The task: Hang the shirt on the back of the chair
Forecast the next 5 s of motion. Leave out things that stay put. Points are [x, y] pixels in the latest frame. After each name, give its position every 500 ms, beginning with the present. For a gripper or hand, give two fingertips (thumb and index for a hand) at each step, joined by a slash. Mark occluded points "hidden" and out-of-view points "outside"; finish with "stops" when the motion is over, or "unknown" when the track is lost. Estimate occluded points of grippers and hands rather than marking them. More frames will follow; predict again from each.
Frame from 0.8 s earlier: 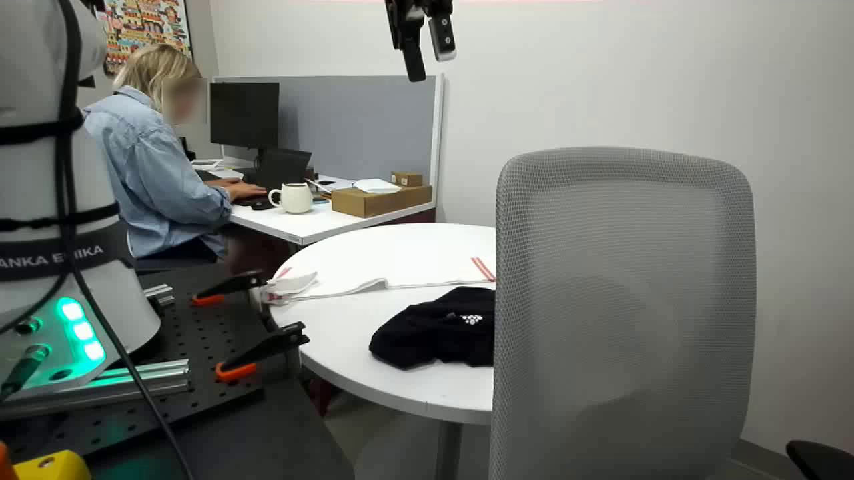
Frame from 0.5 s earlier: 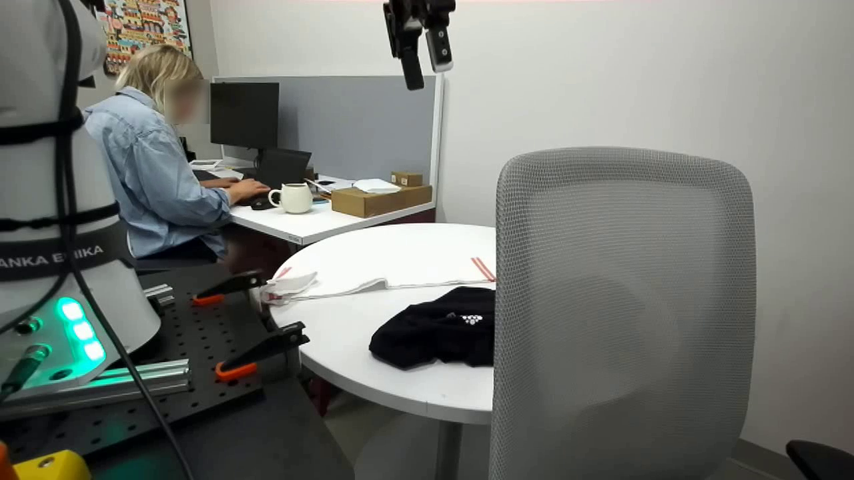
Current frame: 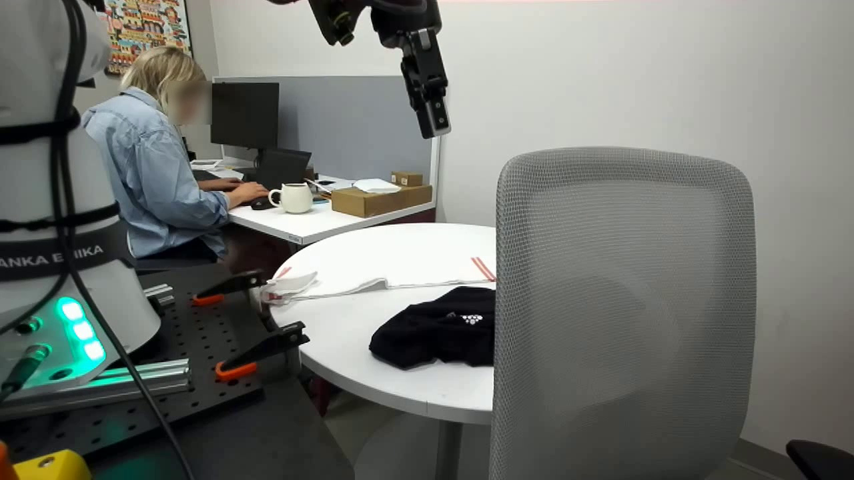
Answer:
black shirt: [470, 328] [470, 328] [470, 328] [470, 328] [470, 328] [471, 328] [475, 323] [482, 296] [488, 255] [495, 215] [547, 176]
hand on the left: [231, 184]/[243, 181] [231, 184]/[243, 183] [231, 184]/[243, 183] [231, 184]/[243, 183] [231, 184]/[243, 183] [231, 184]/[243, 183] [231, 184]/[243, 183] [221, 170]/[232, 166] [205, 146]/[213, 139] [189, 122]/[195, 112] [188, 120]/[194, 109]
gripper: [444, 134]/[432, 138] [428, 213]/[428, 205] [416, 249]/[421, 240] [401, 289]/[410, 276] [416, 315]/[423, 300] [418, 337]/[422, 327] [434, 311]/[434, 310] [439, 260]/[439, 260] [471, 172]/[471, 172] [497, 54]/[496, 55] outside

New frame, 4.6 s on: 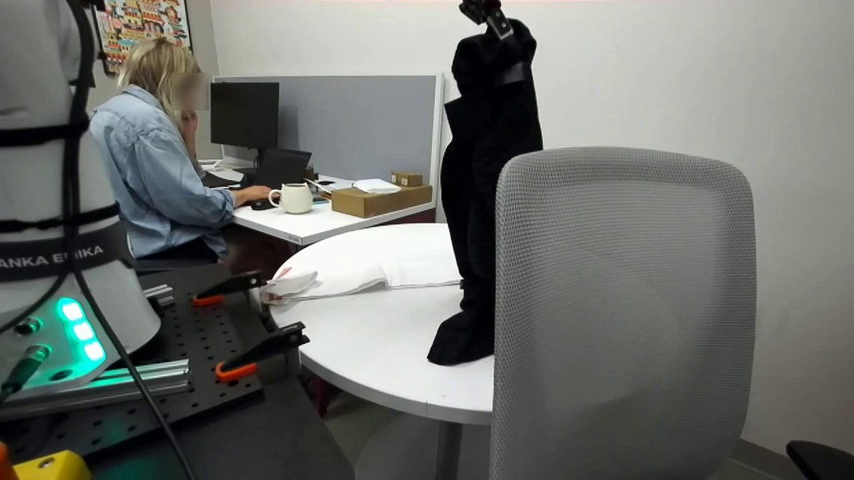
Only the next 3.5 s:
black shirt: [496, 207] [559, 168] [622, 129] [692, 132] [673, 215] [619, 283] stops
gripper: [508, 38]/[507, 40] outside outside outside outside outside [647, 32]/[602, 71] [498, 130]/[474, 135]

